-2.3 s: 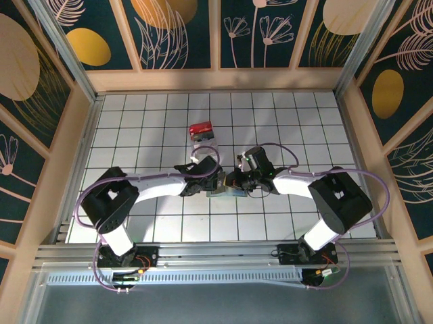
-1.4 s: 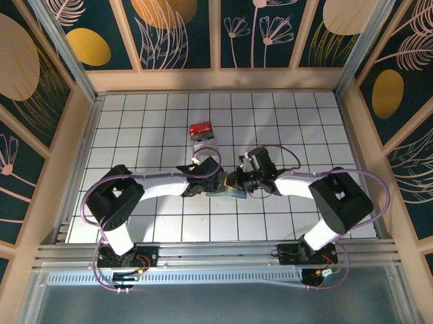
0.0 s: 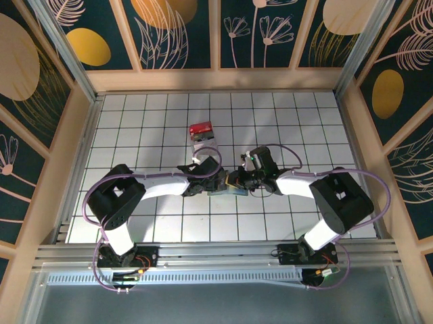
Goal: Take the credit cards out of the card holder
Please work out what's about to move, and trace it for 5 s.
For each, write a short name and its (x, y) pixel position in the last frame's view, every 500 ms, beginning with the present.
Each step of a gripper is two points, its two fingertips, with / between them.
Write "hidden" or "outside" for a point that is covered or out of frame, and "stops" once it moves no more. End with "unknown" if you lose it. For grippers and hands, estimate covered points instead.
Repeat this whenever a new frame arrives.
black VIP card: (222, 180) (229, 176) (234, 171) (232, 165) (223, 163) (221, 158) (221, 154) (221, 151) stops
robot's left gripper: (194, 180)/(211, 181) (194, 181)/(211, 181) (191, 177)/(209, 177) (194, 157)/(216, 156) (203, 153)/(219, 155) (213, 157)/(219, 158) (216, 153)/(217, 153) (216, 154)/(216, 154) (215, 149)/(215, 149) (213, 149)/(213, 149) (194, 125)/(211, 133)
robot's right gripper: (227, 182)/(227, 182) (233, 179)/(233, 179) (240, 173)/(240, 173) (237, 166)/(238, 166) (230, 166)/(230, 166) (227, 162)/(227, 162) (229, 156)/(229, 156) (229, 157)/(231, 157) (228, 155)/(228, 155) (223, 155)/(223, 155) (222, 145)/(222, 145)

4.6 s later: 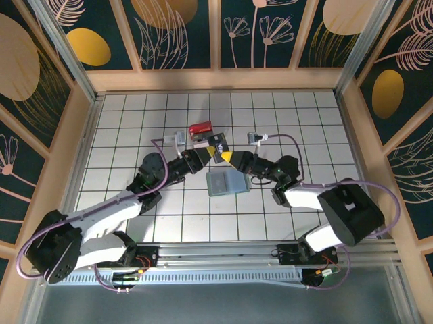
black VIP card: (219, 148) (219, 148) (219, 159) (219, 162) (218, 164) (218, 166) (217, 160) (218, 157) (220, 158) (221, 159) (222, 161)
robot's left gripper: (210, 148)/(213, 148) (196, 122)/(214, 132) (209, 136)/(220, 152) (212, 148)/(218, 163) (212, 159)/(214, 169) (212, 166)/(212, 167) (208, 161)/(208, 161) (213, 159)/(213, 159) (215, 160)/(215, 160) stops
robot's right gripper: (223, 154)/(223, 154) (222, 149)/(222, 149) (223, 166)/(223, 166) (220, 173)/(220, 173) (220, 174)/(220, 174) (220, 170)/(224, 164) (232, 157)/(238, 149) (226, 160)/(228, 150) (226, 160)/(228, 153) (231, 161)/(234, 153) (229, 163)/(230, 158)

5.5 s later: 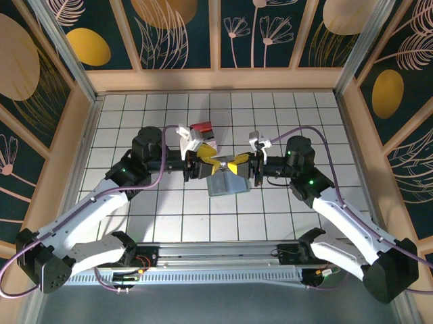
black VIP card: (223, 163) (219, 170) (218, 169) (215, 155) (204, 141) (202, 135) stops
robot's left gripper: (216, 153)/(220, 163) (215, 153)/(220, 165) (215, 163)/(216, 166) (210, 154)/(211, 155) (200, 139)/(200, 139) (200, 134)/(201, 134) (202, 136)/(202, 136) (202, 135)/(202, 135) (202, 137)/(202, 137) (200, 133)/(203, 141) (196, 118)/(201, 128)
robot's right gripper: (229, 165)/(229, 165) (225, 171)/(225, 171) (225, 170)/(225, 170) (230, 159)/(236, 153) (244, 142)/(255, 138) (250, 139)/(262, 139) (252, 139)/(264, 140) (252, 140)/(264, 140) (251, 140)/(263, 140) (250, 141)/(262, 141) (243, 150)/(254, 151)

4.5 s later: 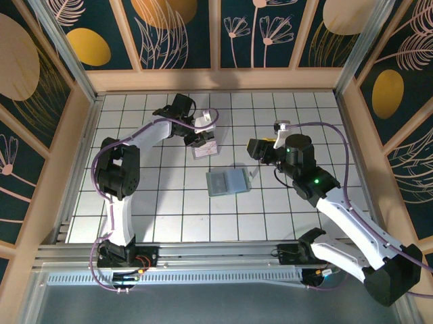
robot's left gripper: (200, 133)/(203, 141) (197, 120)/(202, 130) (170, 122)/(192, 131) (148, 147)/(171, 144) (142, 159)/(164, 152) (138, 159)/(160, 151) (136, 154)/(158, 146) (145, 148)/(170, 143) (157, 147)/(182, 145) (184, 158)/(208, 161) (182, 172)/(205, 174)
robot's right gripper: (250, 141)/(262, 141) (244, 149)/(255, 149) (225, 175)/(237, 174) (212, 183)/(226, 181) (211, 187)/(226, 184) (212, 187)/(223, 184) (215, 186)/(221, 184) (220, 179)/(228, 178) (235, 180)/(241, 179) (241, 176)/(244, 176) (236, 166)/(238, 166)

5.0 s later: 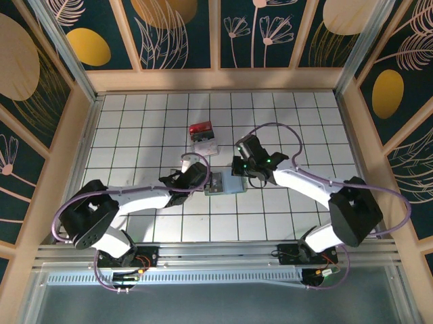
robot's left gripper: (182, 173)/(205, 174) (180, 180)/(203, 181) (180, 182)/(203, 182) (180, 182)/(203, 182) (180, 182)/(203, 182) (180, 182)/(203, 183) (180, 182)/(203, 183) (180, 182)/(203, 182) (180, 182)/(203, 183) (180, 180)/(203, 181) (183, 177)/(206, 178)
robot's right gripper: (235, 167)/(237, 167) (226, 176)/(227, 176) (222, 180)/(225, 180) (219, 182)/(223, 182) (217, 182)/(223, 182) (218, 181)/(221, 181) (217, 179)/(219, 180) (219, 179)/(219, 179) (223, 176)/(223, 177) stops

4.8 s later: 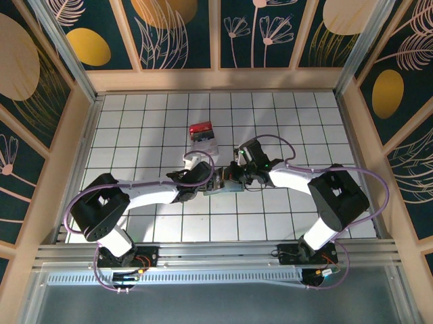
second black VIP card: (218, 178) (218, 178) (218, 178) (219, 177) (225, 173) (231, 167) (234, 160) (230, 152) (228, 150) (226, 148) (224, 146)
robot's left gripper: (183, 176)/(206, 177) (184, 179)/(207, 180) (185, 178)/(208, 179) (185, 178)/(208, 179) (185, 179)/(208, 179) (181, 180)/(204, 180) (184, 167)/(208, 165) (195, 152)/(215, 150) (207, 148)/(220, 148) (216, 147)/(221, 147) (219, 147)/(220, 147)
robot's right gripper: (224, 177)/(224, 177) (224, 177)/(224, 177) (220, 175)/(222, 176) (221, 177)/(222, 177) (227, 175)/(227, 175) (236, 167)/(236, 167) (237, 161)/(238, 161) (233, 152)/(233, 152) (231, 148)/(231, 148) stops

